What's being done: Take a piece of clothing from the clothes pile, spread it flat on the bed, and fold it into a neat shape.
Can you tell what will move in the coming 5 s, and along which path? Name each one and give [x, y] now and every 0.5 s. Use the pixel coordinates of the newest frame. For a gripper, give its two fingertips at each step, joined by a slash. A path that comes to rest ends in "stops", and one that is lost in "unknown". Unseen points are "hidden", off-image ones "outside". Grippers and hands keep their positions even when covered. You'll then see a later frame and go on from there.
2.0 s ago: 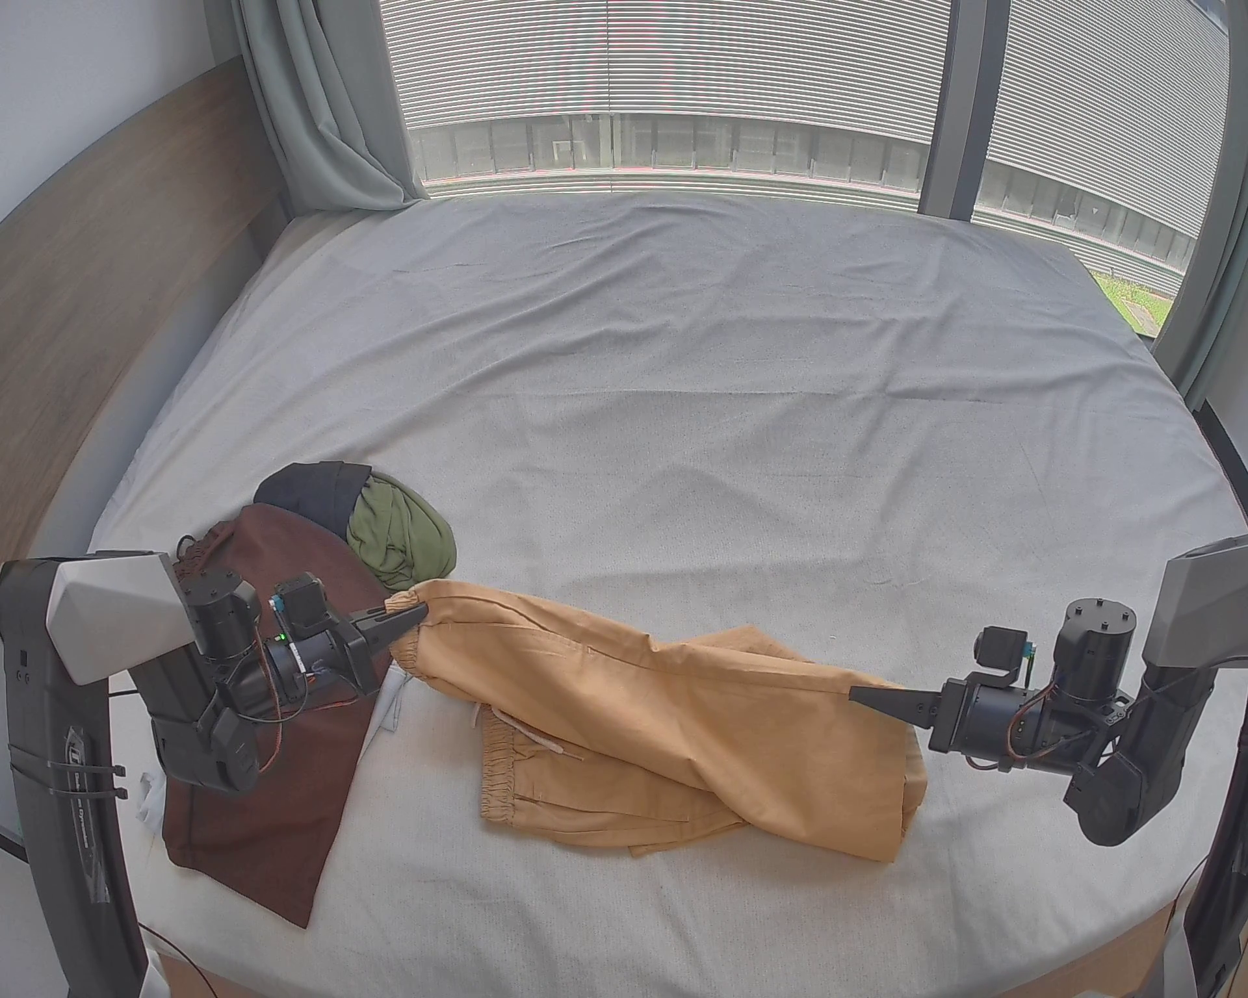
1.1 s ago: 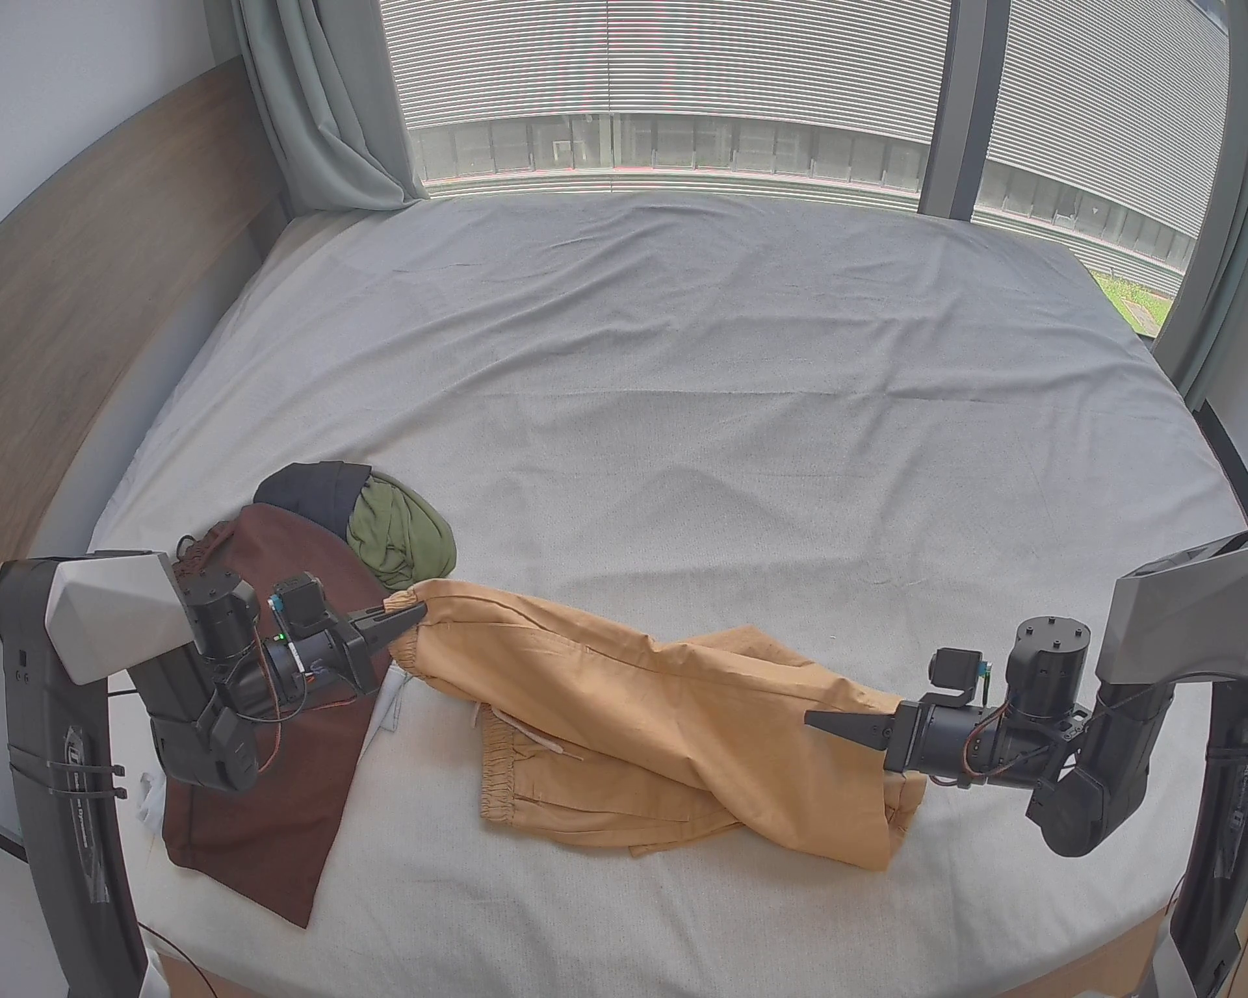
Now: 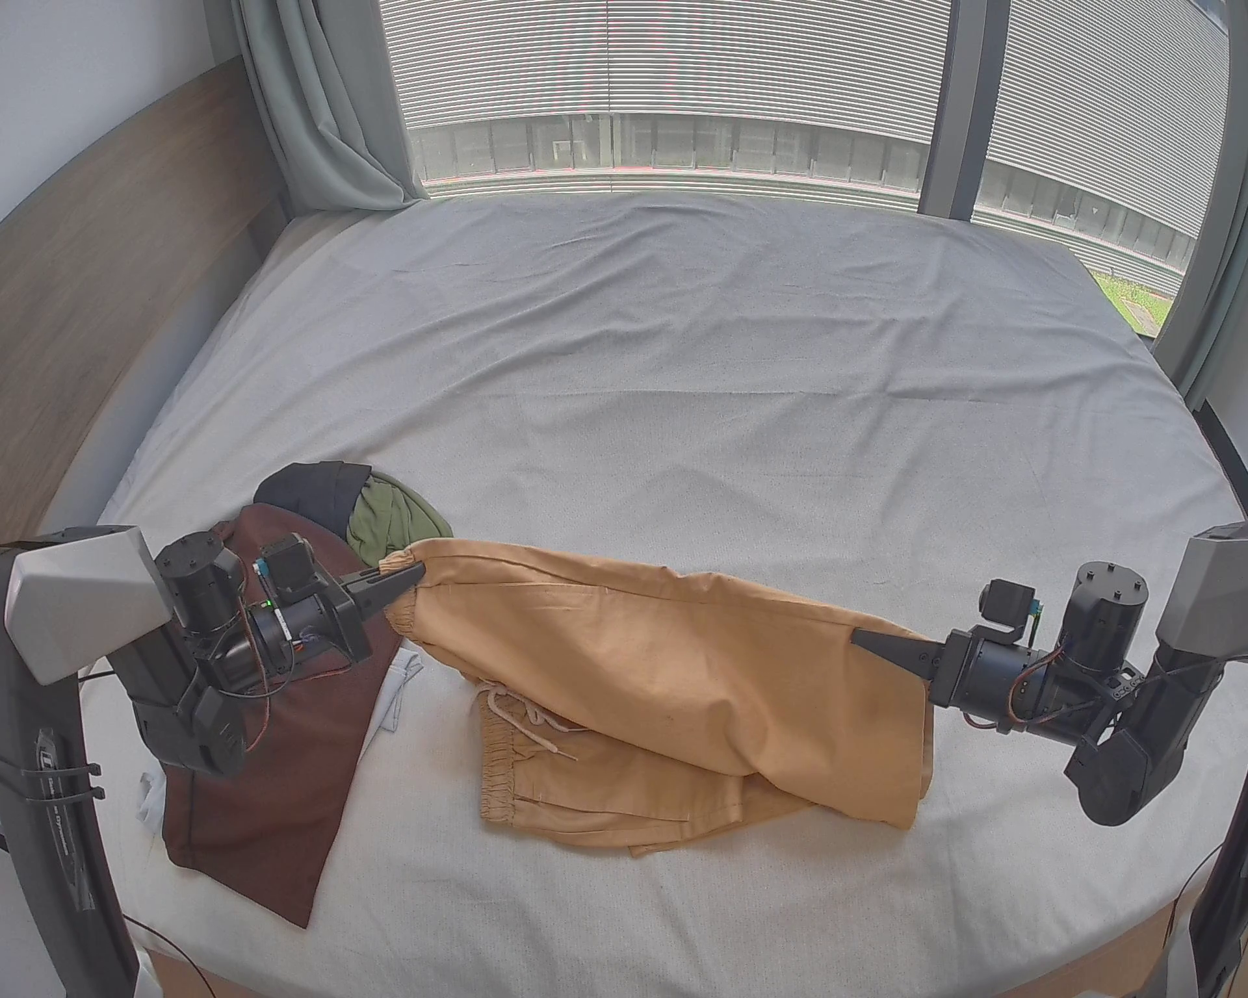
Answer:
tan drawstring shorts: [673, 692] [678, 666] [674, 644] [668, 633] [666, 625] [665, 619] stops
robot's left gripper: [418, 567]/[421, 569] [416, 535]/[419, 537] [407, 499]/[410, 501] [395, 480]/[398, 481] [385, 470]/[387, 472] [377, 468]/[379, 470] [367, 464]/[369, 466] stops
robot's right gripper: [855, 632]/[857, 632] [870, 601]/[871, 601] [883, 571]/[884, 571] [887, 554]/[889, 554] [901, 528]/[902, 528] [915, 513]/[916, 514] [928, 502]/[929, 502] [942, 491]/[943, 491] [952, 484]/[953, 484] stops

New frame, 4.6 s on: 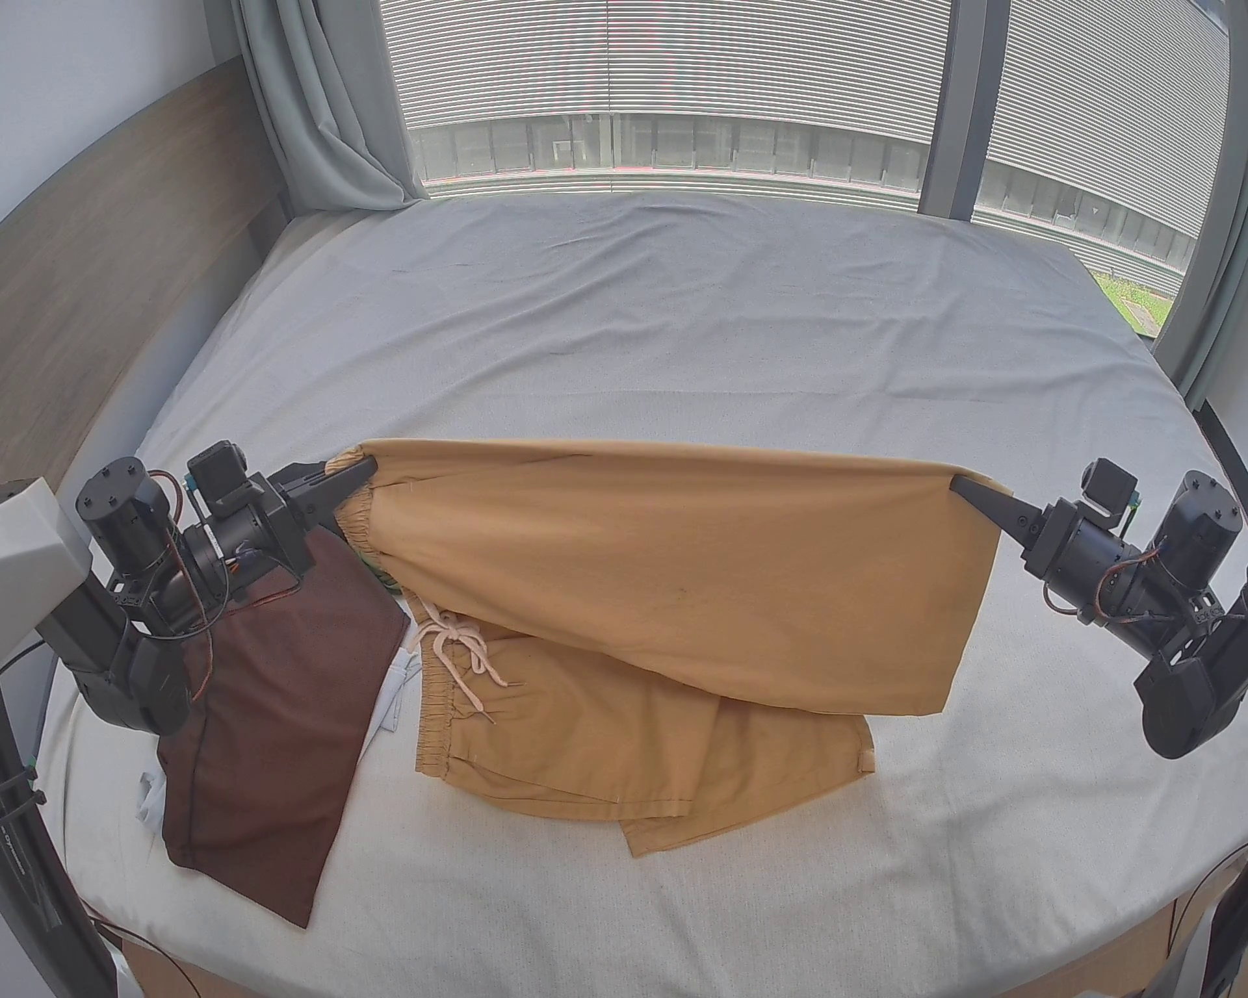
tan drawstring shorts: [667, 612] [663, 606] [657, 589] [655, 591] [661, 589] [657, 600] [657, 602] [653, 605] [645, 625] stops
robot's left gripper: [365, 464]/[367, 465] [368, 465]/[370, 466] [381, 436]/[384, 436] [399, 437]/[402, 437] [424, 433]/[426, 432] [437, 436]/[439, 435] [442, 441]/[444, 440] [441, 445]/[443, 444] [430, 460]/[463, 439] [422, 512]/[457, 487] [384, 558]/[421, 539]
robot's right gripper: [962, 476]/[963, 477] [953, 466]/[954, 467] [934, 421]/[935, 422] [909, 418]/[910, 419] [903, 410]/[904, 411] [883, 429]/[884, 429] [873, 425]/[874, 425] [862, 417]/[863, 418] [845, 418]/[873, 432] [850, 479]/[879, 495] [880, 533]/[909, 547]

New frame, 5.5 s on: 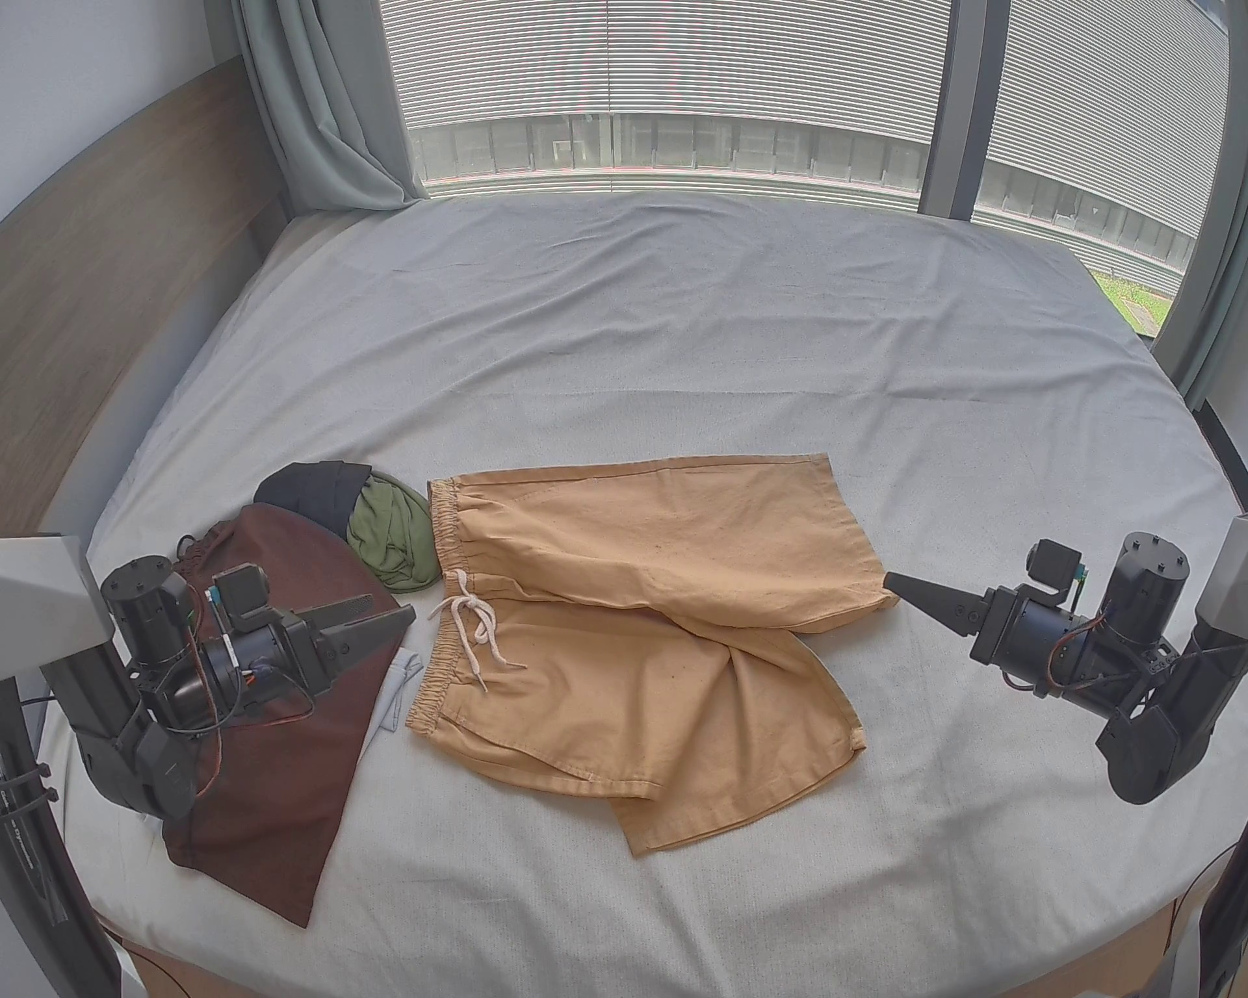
robot's left gripper: [370, 602]/[410, 615] [376, 629]/[423, 664] [378, 631]/[430, 674] stops
robot's right gripper: [889, 577]/[918, 583] [882, 602]/[916, 602] [871, 654]/[910, 645] [853, 707]/[895, 699] [822, 737]/[869, 731] [814, 739]/[861, 732] [836, 733]/[843, 732] [871, 697]/[873, 697] [873, 645]/[876, 645] [870, 624]/[873, 624] [851, 629]/[900, 629]

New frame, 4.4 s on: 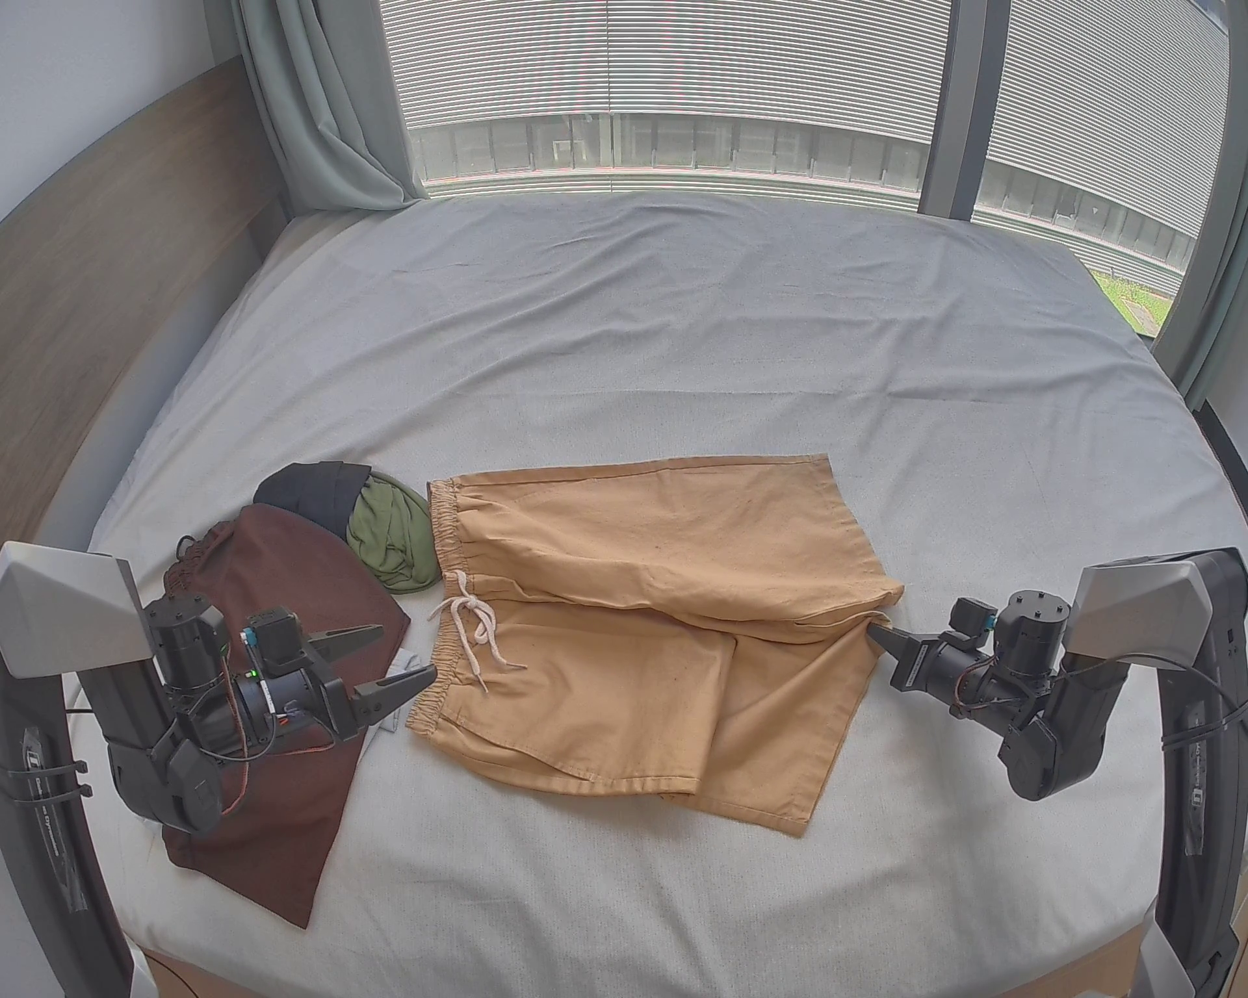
robot's right gripper: [872, 624]/[875, 624] [855, 627]/[891, 627] [856, 691]/[902, 686] [823, 753]/[870, 745] [798, 752]/[844, 751] [784, 741]/[831, 746] [814, 746]/[817, 746] [861, 737]/[864, 738] [880, 729]/[882, 729] [864, 723]/[894, 726] [855, 771]/[904, 759]

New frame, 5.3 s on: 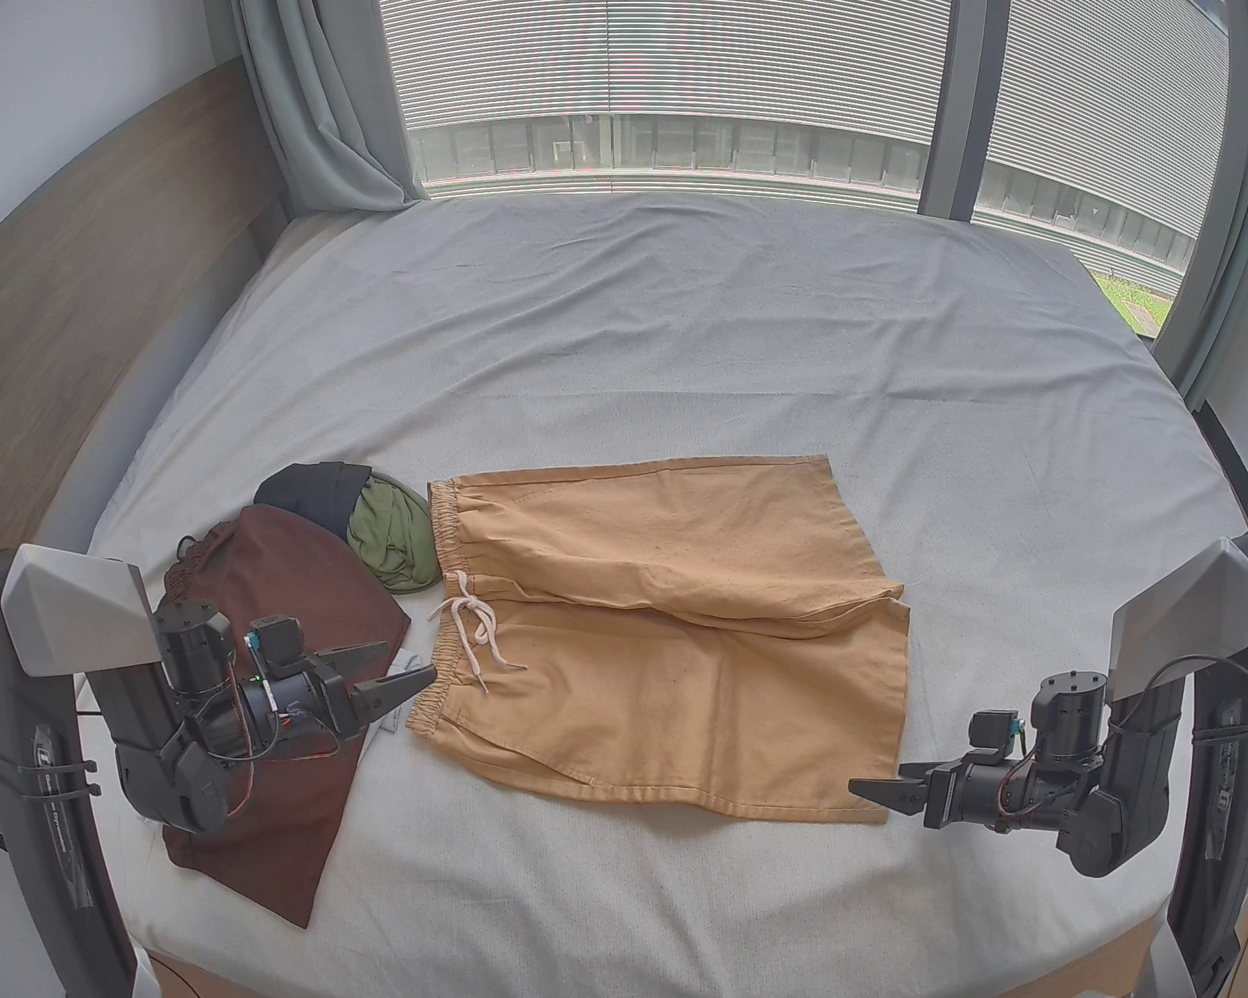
robot's left gripper: [387, 648]/[432, 673] [396, 687]/[440, 707] [403, 708]/[447, 723] [415, 719]/[457, 721] [424, 727]/[464, 726] [445, 731]/[448, 731] [436, 727]/[456, 726] [419, 712]/[454, 706] [436, 712]/[439, 712] stops
robot's right gripper: [852, 782]/[901, 767] [851, 781]/[900, 765] [851, 779]/[900, 764] [850, 780]/[899, 765] [849, 779]/[899, 764] [848, 802]/[896, 780] [848, 805]/[896, 783] [848, 806]/[896, 783] [843, 819]/[887, 795] [838, 824]/[883, 801] [832, 814]/[877, 792]

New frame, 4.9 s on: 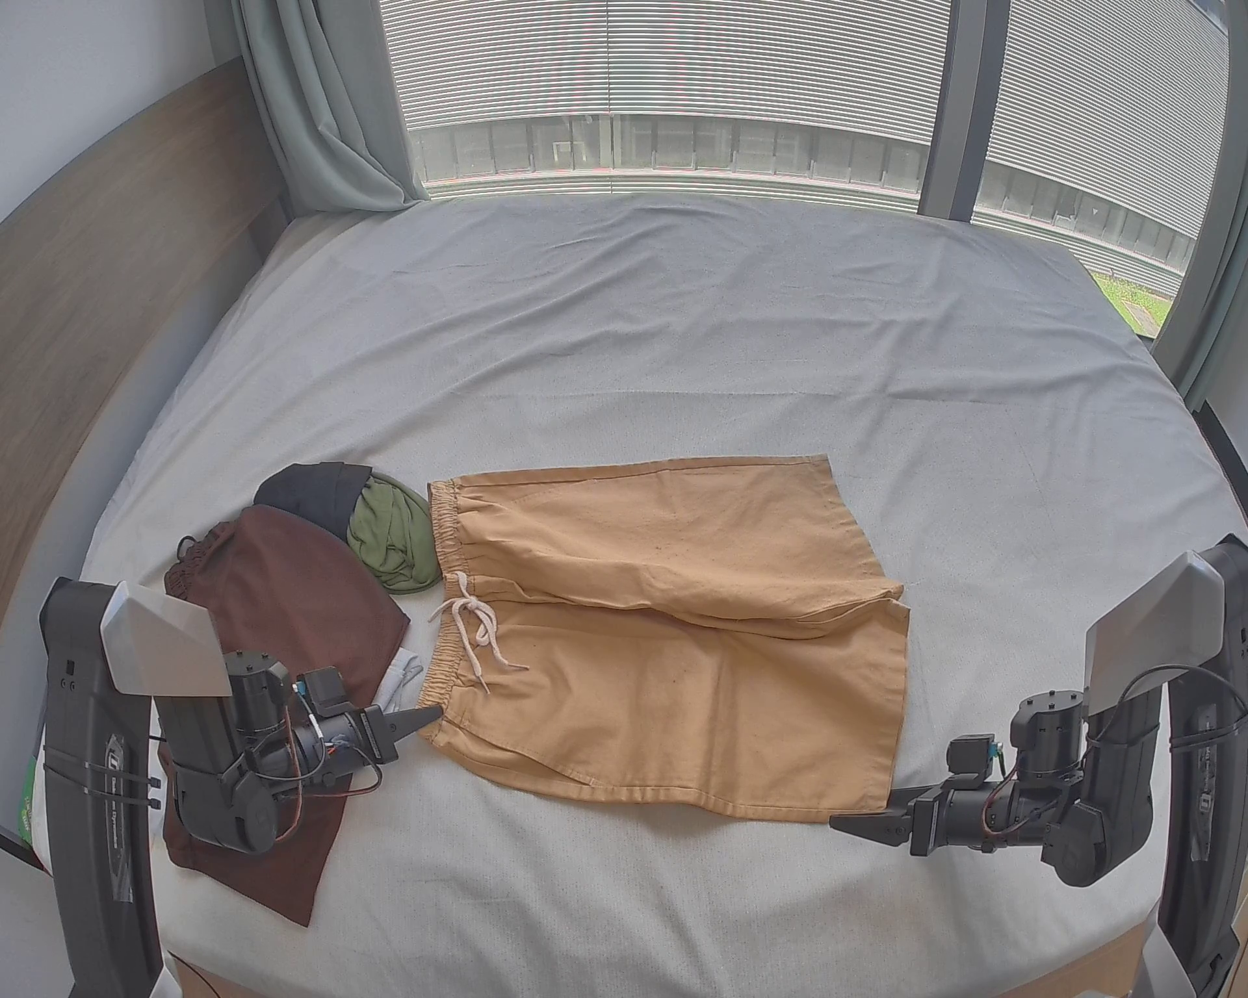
tan drawstring shorts: [667, 637] [667, 637] [666, 645] [665, 657] [666, 670] [667, 680] [666, 685] [663, 688] [665, 679] [667, 667] [667, 653]
robot's left gripper: [436, 712]/[440, 712] [437, 711]/[440, 711] [434, 717]/[438, 717] [415, 751]/[417, 752] [405, 769]/[408, 771] [410, 794]/[413, 796] [401, 822]/[404, 825] [407, 807]/[410, 809] [417, 748]/[419, 749] [422, 709]/[423, 710] [417, 671]/[419, 672]
robot's right gripper: [833, 817]/[878, 795] [844, 804]/[867, 793] [859, 805]/[862, 804] [874, 829]/[876, 827] [879, 854]/[882, 852] [881, 864]/[884, 862] [883, 864]/[885, 862] [881, 860]/[883, 858] [887, 813]/[890, 810] [900, 773]/[902, 771] [915, 740]/[917, 738]

